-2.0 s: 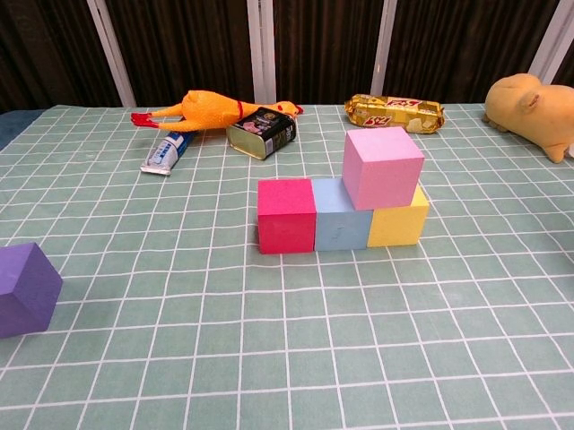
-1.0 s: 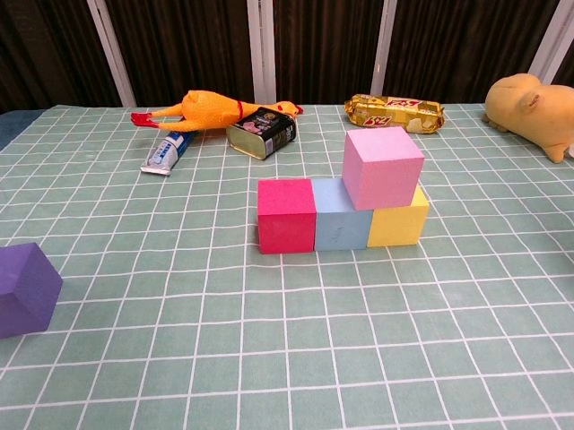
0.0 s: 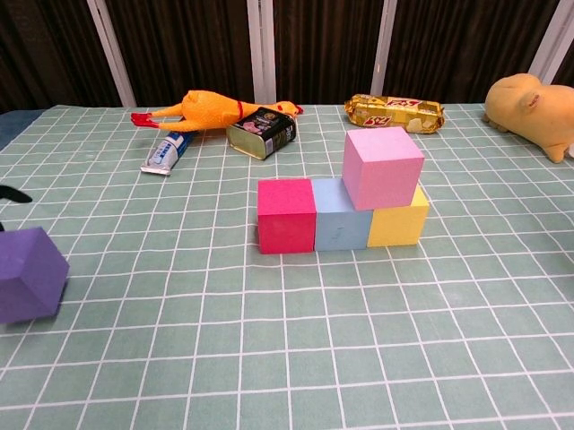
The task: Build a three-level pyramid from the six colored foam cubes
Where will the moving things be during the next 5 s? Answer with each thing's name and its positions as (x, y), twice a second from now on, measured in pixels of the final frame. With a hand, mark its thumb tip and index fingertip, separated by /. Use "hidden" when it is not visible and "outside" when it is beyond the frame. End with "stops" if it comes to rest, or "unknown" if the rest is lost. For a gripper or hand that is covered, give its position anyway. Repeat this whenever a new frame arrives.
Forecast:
purple foam cube: (21, 276) (96, 190) (180, 141) (257, 152) (300, 162) (303, 163) (318, 165) (320, 164) (323, 167) (328, 169) (330, 171)
left robot hand: (0, 280)/(9, 243) (71, 196)/(83, 156) (157, 148)/(168, 107) (244, 158)/(246, 118) (289, 168)/(287, 128) (293, 168)/(290, 128) (309, 169)/(303, 130) (312, 168)/(305, 130) (315, 171)/(307, 133) (320, 174)/(312, 136) (323, 175)/(314, 137)

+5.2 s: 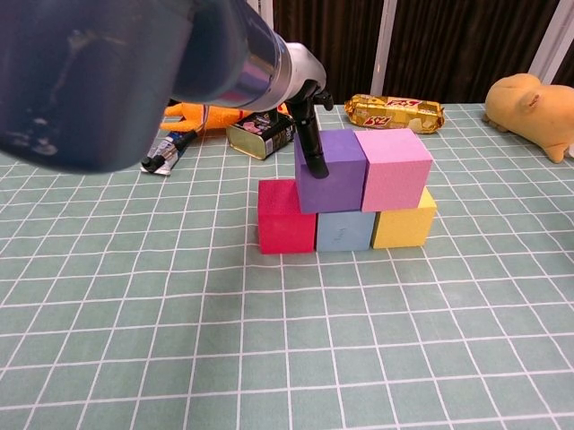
left robot hand: (324, 175)/(315, 137) (326, 175)/(318, 137) (325, 177)/(317, 136) (315, 181)/(311, 130) (296, 171)/(297, 115) (275, 166)/(279, 109) (289, 170)/(290, 117) (265, 175)/(270, 119) (205, 195)/(215, 135) (223, 214)/(231, 150) (248, 213)/(254, 149)

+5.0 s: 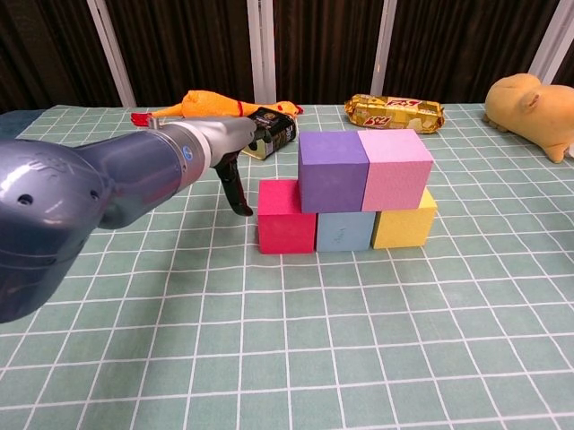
left robot hand: (248, 213)/(254, 149) (257, 213)/(263, 149) (262, 212)/(266, 149) (264, 212)/(266, 149) (252, 194)/(255, 131) (129, 110)/(130, 16) outside outside outside outside outside

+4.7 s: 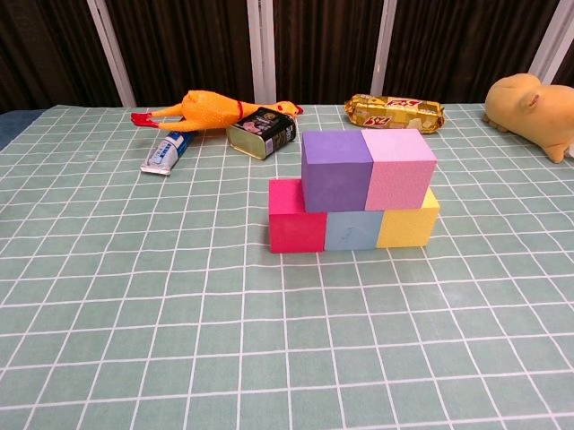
green foam cube: hidden hidden (552, 56) (476, 79) (412, 98) (394, 105) (384, 106) (377, 112) (374, 110) (367, 112) (364, 114)
right robot hand: outside outside outside (438, 98)/(447, 59) (420, 100)/(432, 63) (399, 106)/(412, 71) (387, 108)/(402, 74) (378, 114)/(396, 79) (376, 112)/(393, 77) (369, 113)/(388, 79) (367, 117)/(387, 81)

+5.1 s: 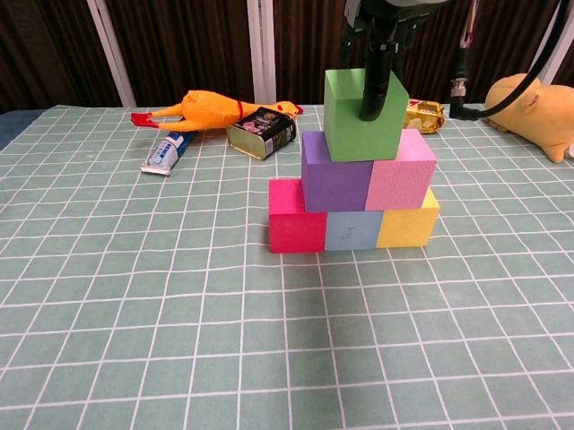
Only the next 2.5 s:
right robot hand: (367, 117)/(387, 82) (367, 121)/(387, 83) (366, 125)/(384, 78) (361, 130)/(375, 73) (402, 104)/(419, 42) (532, 76)/(570, 9)

